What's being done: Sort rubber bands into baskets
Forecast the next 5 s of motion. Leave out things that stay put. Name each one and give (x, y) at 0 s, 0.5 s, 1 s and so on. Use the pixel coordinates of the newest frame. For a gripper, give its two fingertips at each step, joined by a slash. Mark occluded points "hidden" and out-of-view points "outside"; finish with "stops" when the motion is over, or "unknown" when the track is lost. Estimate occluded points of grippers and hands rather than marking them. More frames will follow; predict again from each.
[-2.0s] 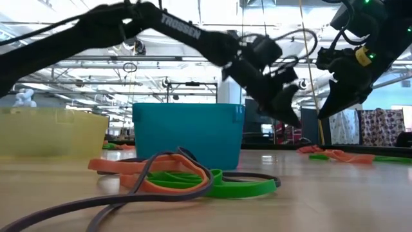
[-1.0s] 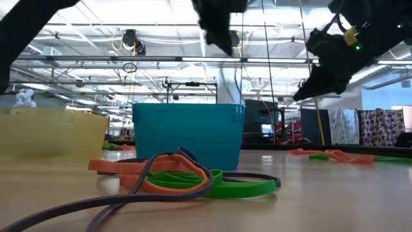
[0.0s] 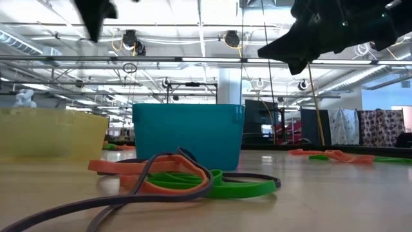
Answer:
black rubber band: (82, 66) (49, 111) hidden hidden hidden hidden hidden hidden hidden hidden hidden
robot's left gripper: (88, 44)/(88, 44) (50, 87)/(50, 87) (52, 103)/(48, 102) (154, 21)/(148, 4) (270, 39)/(268, 30) outside outside outside outside outside outside
robot's right gripper: (257, 54)/(257, 54) (260, 59)/(260, 59) (267, 39)/(267, 39) (270, 31)/(270, 31) (338, 42)/(338, 42) outside outside outside stops

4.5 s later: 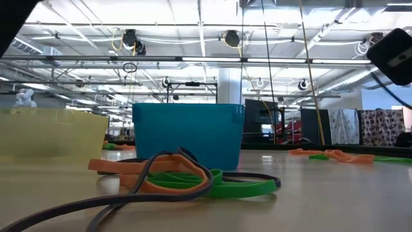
black rubber band: (394, 93) (389, 90) (385, 87) (380, 84) hidden hidden hidden (145, 28) (60, 82) (39, 119) hidden
robot's left gripper: outside outside outside outside outside outside outside outside (66, 79)/(66, 79) (44, 104)/(43, 106) (52, 102)/(49, 102)
robot's right gripper: outside outside outside outside outside outside outside (337, 56)/(337, 56) (320, 56)/(320, 56) stops

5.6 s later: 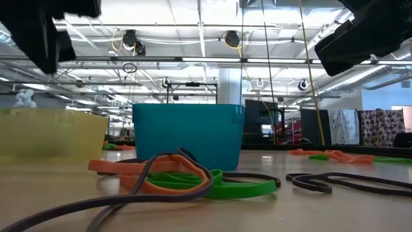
black rubber band: (189, 173) (189, 173) (189, 173) (190, 172) (192, 167) (198, 137) (181, 77) (132, 53) (103, 64) (75, 76) (55, 91)
robot's left gripper: (50, 73)/(38, 57) (97, 60)/(70, 34) (148, 149)/(137, 146) (129, 170)/(114, 171) (136, 169)/(129, 169) (168, 112)/(168, 112) outside (115, 5)/(115, 5) (52, 58)/(52, 58) (54, 60)/(54, 60) (65, 63)/(64, 63)
robot's right gripper: (320, 56)/(320, 56) (306, 45)/(306, 45) (295, 45)/(295, 45) (294, 47)/(294, 47) (295, 49)/(295, 49) stops

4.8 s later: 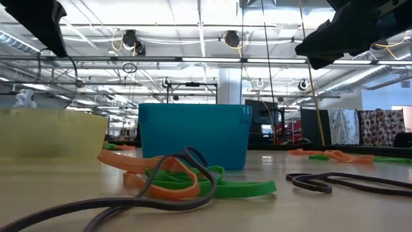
black rubber band: (58, 82) (50, 103) hidden hidden hidden hidden hidden hidden hidden hidden hidden
black rubber band: (120, 149) (120, 149) (120, 149) (120, 149) (120, 149) (120, 149) (120, 149) (119, 146) (113, 132) (92, 101) (64, 84)
robot's left gripper: (66, 58)/(66, 58) (59, 73)/(57, 74) (90, 81)/(90, 83) (119, 104)/(124, 105) (125, 136)/(131, 137) (121, 147)/(126, 148) (115, 154)/(121, 155) (119, 154)/(119, 154) (113, 115)/(113, 115) (96, 69)/(96, 69) (64, 30)/(64, 30)
robot's right gripper: (296, 52)/(296, 52) (296, 52)/(296, 52) (296, 52)/(296, 52) (297, 55)/(297, 55) (305, 76)/(305, 76) (305, 74)/(305, 74) (306, 77)/(306, 77) (305, 74)/(305, 74) (305, 74)/(305, 74) (304, 74)/(304, 74) (303, 70)/(303, 70)

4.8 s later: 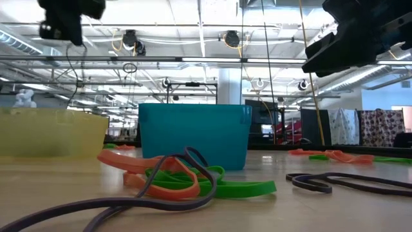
black rubber band: (75, 77) (47, 93) (24, 113) hidden hidden hidden hidden hidden hidden hidden hidden
robot's left gripper: (80, 44)/(80, 44) (48, 41)/(48, 41) (28, 103)/(27, 102) (59, 103)/(59, 100) (158, 52)/(161, 48) (232, 89)/(236, 85) (275, 89)/(279, 86) (266, 55)/(268, 53) (259, 64)/(261, 62) (257, 68)/(259, 66) (255, 72)/(257, 70)
robot's right gripper: (303, 70)/(303, 70) (300, 64)/(300, 64) (296, 54)/(296, 54) (296, 54)/(296, 54) (280, 65)/(280, 65) (306, 82)/(306, 82) (321, 103)/(321, 103) (320, 130)/(320, 130) (320, 144)/(321, 144) (319, 148)/(324, 146) (323, 154)/(326, 153)

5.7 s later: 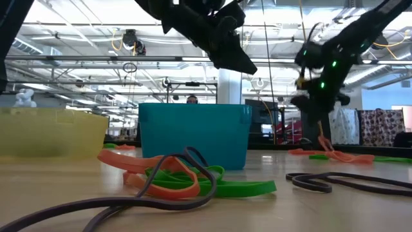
black rubber band: (314, 137) (294, 115) (283, 104) (281, 102) (280, 101) (277, 99) (275, 97) (199, 78) (90, 23) (61, 60) (44, 79)
robot's left gripper: (256, 72)/(257, 70) (260, 68)/(262, 66) (271, 65)/(272, 63) (272, 65)/(273, 63) (271, 66)/(272, 64) (268, 75)/(269, 72) (268, 76)/(268, 76) (230, 50)/(230, 50) (118, 7)/(118, 7) (72, 46)/(72, 46) (53, 60)/(53, 60)
robot's right gripper: (309, 124)/(309, 124) (290, 82)/(290, 82) (284, 67)/(284, 67) (280, 73)/(280, 73) (278, 65)/(278, 65) (274, 59)/(274, 59) (272, 63)/(272, 63) (282, 82)/(282, 82) (300, 99)/(300, 99) (291, 80)/(291, 80) (292, 78)/(292, 78)

